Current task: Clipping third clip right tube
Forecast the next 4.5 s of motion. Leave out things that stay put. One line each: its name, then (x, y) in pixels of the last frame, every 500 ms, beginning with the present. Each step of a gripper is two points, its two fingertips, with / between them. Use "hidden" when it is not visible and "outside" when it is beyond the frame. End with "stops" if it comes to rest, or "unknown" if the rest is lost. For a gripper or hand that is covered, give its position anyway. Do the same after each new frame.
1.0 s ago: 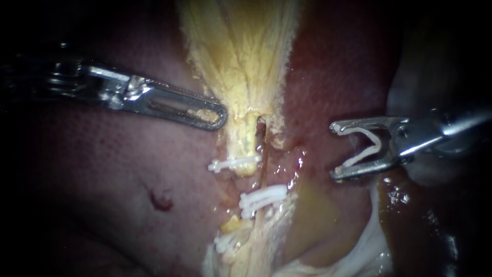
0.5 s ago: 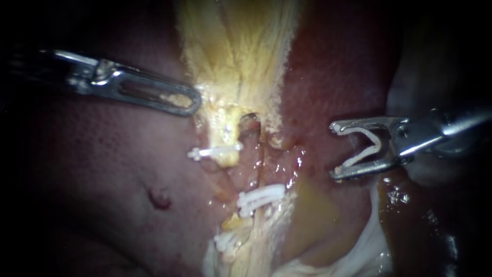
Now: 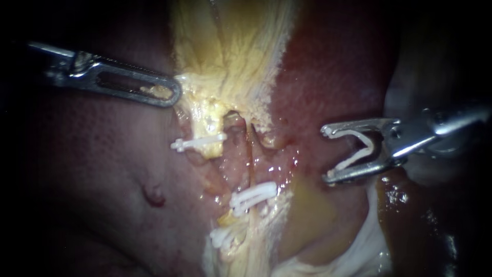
white surgical clip: (352, 150) (308, 155) (284, 147) (268, 143) (256, 147) (253, 154) (255, 155) (259, 151) (262, 145) (265, 139)
right gripper: (323, 130)/(325, 180) (281, 135)/(280, 182) (259, 131)/(258, 171) (244, 129)/(244, 166) (230, 135)/(232, 169) (223, 143)/(231, 177) (222, 146)/(234, 178) (227, 144)/(238, 170) (232, 142)/(238, 159) (238, 140)/(239, 148)

